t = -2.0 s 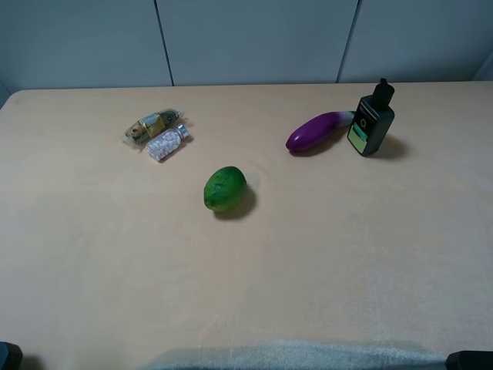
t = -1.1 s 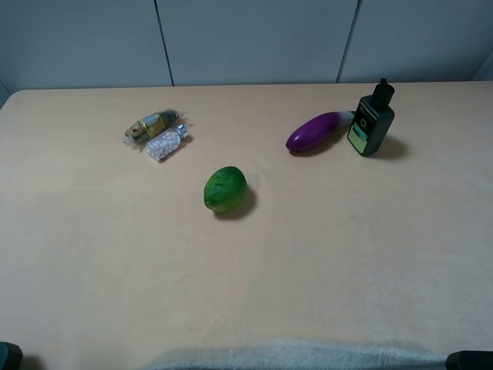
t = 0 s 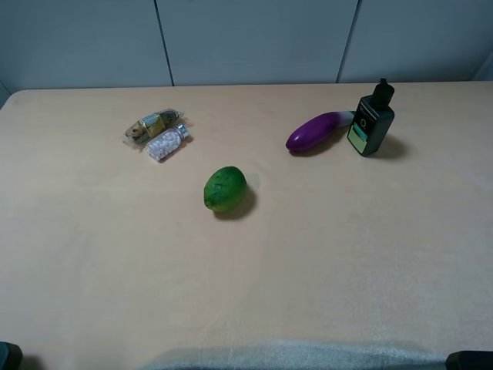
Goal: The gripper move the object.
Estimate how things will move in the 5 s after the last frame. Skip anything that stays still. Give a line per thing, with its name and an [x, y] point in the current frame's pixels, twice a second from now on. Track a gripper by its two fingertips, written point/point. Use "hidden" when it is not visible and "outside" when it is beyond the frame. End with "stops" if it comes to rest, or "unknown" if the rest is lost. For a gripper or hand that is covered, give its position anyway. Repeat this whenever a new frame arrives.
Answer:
black robot gripper: outside outside [465, 74]/[491, 62] [365, 131]/[403, 111] [264, 188]/[314, 160] [208, 193]/[265, 173] [195, 193]/[254, 187] [189, 189]/[248, 194] [186, 188]/[244, 199] [188, 194]/[247, 203] [188, 191]/[246, 200]

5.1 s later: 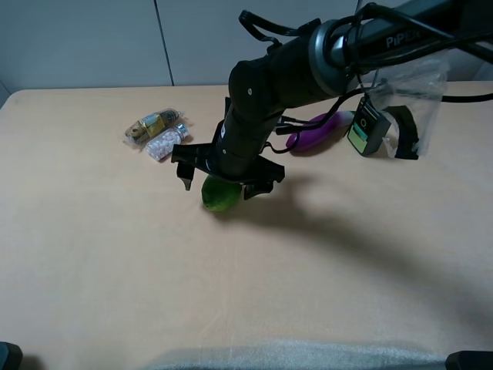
green lime: [222, 189] [222, 189] [222, 189] [222, 190] [236, 168] [252, 146] [267, 124] [300, 89] [336, 85] [390, 65] [441, 54]
black robot gripper: [188, 190]/[245, 199] [191, 193]/[247, 201] [194, 195]/[245, 202] [199, 196]/[241, 201] [214, 177]/[254, 176] [231, 158]/[268, 149] [247, 138]/[282, 123] [281, 106]/[314, 86] [318, 104]/[350, 82] [369, 83]/[406, 64] [414, 72]/[459, 60]

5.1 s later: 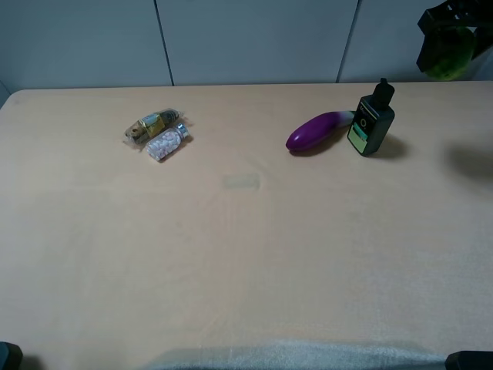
green lime: [449, 53] [440, 90] [432, 110] [425, 114] [418, 127] [411, 133] [404, 150] [401, 156] stops
black robot gripper: [421, 70]/[467, 59] [416, 106]/[458, 97] [409, 125]/[450, 118] [401, 128]/[443, 121] [396, 140]/[435, 133] [388, 146]/[427, 139] [383, 163]/[420, 155] [381, 170]/[418, 162] stops

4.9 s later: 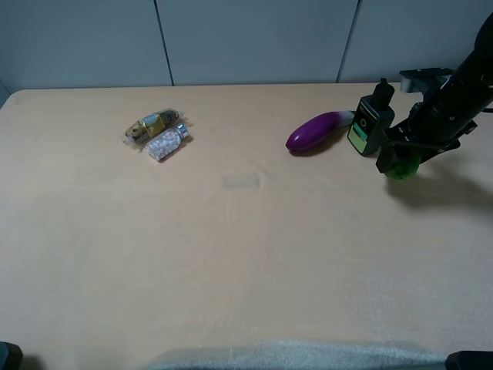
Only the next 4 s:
black robot gripper: [381, 172]/[418, 163] [379, 170]/[417, 163] [374, 170]/[420, 160] [408, 115]/[456, 104] [441, 60]/[491, 48] outside outside outside outside

